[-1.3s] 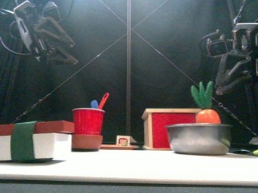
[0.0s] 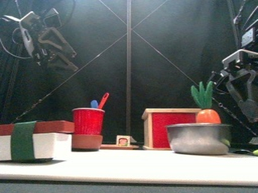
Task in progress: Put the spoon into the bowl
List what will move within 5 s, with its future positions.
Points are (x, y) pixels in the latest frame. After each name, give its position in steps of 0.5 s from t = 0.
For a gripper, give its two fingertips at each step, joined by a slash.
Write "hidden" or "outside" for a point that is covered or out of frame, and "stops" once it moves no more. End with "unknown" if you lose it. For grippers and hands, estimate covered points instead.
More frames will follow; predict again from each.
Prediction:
spoon with lime green handle: (254, 153) (254, 153) (250, 145) (236, 110) (232, 90) (223, 97) (220, 110) (221, 111) (222, 112) (222, 114) (221, 117)
metal bowl: (199, 139) (199, 139) (197, 139) (191, 138) stops
toy carrot with green leaves: (207, 114) (207, 114) (205, 113) (199, 112) (199, 112) (199, 112) (200, 113) (198, 112) stops
left gripper: (76, 55)/(77, 69) (75, 57)/(77, 71) (74, 59)/(76, 73) (75, 59)/(77, 72) (77, 58)/(77, 72) (75, 62)/(76, 75) (74, 65)/(74, 78) (73, 67)/(73, 79) (73, 69)/(73, 81) (72, 70)/(72, 82) (71, 71)/(71, 83)
right gripper: (256, 122)/(256, 119) (256, 137)/(256, 134) (256, 141)/(256, 138) (247, 106)/(252, 103) (240, 85)/(246, 88) (229, 93)/(238, 99) (222, 107)/(231, 110) (223, 108)/(233, 112) (224, 109)/(234, 114) (219, 100)/(237, 111) (213, 89)/(239, 106)

